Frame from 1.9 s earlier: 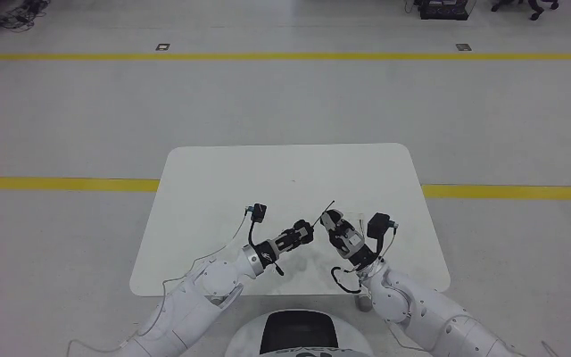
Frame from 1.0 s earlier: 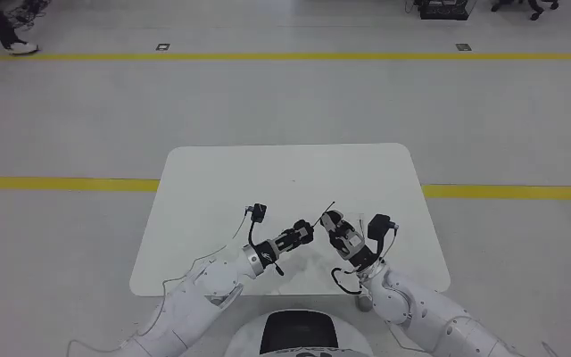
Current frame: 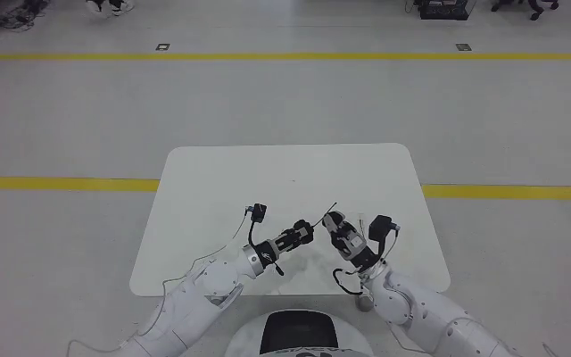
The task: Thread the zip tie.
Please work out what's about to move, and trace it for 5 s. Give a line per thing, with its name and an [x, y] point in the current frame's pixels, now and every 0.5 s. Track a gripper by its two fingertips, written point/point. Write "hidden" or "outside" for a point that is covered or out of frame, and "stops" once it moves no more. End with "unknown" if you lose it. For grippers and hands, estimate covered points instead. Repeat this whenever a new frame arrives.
black zip tie: [325, 215] [326, 215] [327, 214] [330, 214] [335, 216] [341, 217] [334, 210] [327, 207] [327, 207] [325, 208] [320, 212]
robot's left gripper: [311, 227]/[311, 227] [311, 227]/[311, 227] [311, 227]/[311, 227] [311, 227]/[311, 227] [311, 227]/[311, 227] [304, 235]/[304, 235] [309, 228]/[309, 229] [310, 229]/[310, 229] [310, 229]/[310, 229] [297, 228]/[297, 228] [299, 232]/[300, 232]
robot's right gripper: [324, 214]/[325, 213] [326, 214]/[326, 214] [326, 214]/[327, 214] [328, 213]/[328, 213] [328, 213]/[328, 213] [341, 216]/[341, 216] [326, 206]/[327, 206] [325, 206]/[326, 206] stops

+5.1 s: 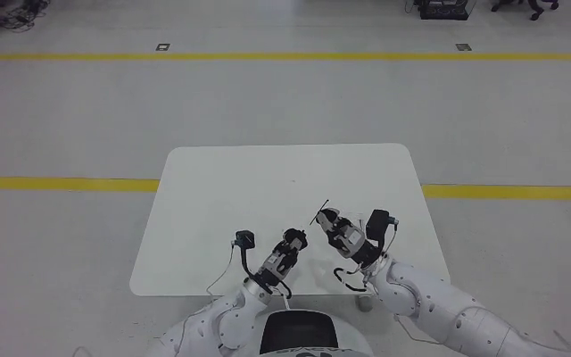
black zip tie: [319, 212] [317, 217] [315, 221] [315, 223] [314, 223] [313, 224] [312, 224] [312, 226] [310, 228] stops
robot's right gripper: [318, 211]/[318, 211] [315, 220]/[315, 220] [314, 220]/[314, 220] [315, 222]/[315, 222] [313, 222]/[313, 222] [311, 223]/[311, 223] [313, 223]/[313, 222] [312, 225]/[312, 225] [310, 228]/[310, 228] [309, 229]/[309, 229] [306, 231]/[306, 231]

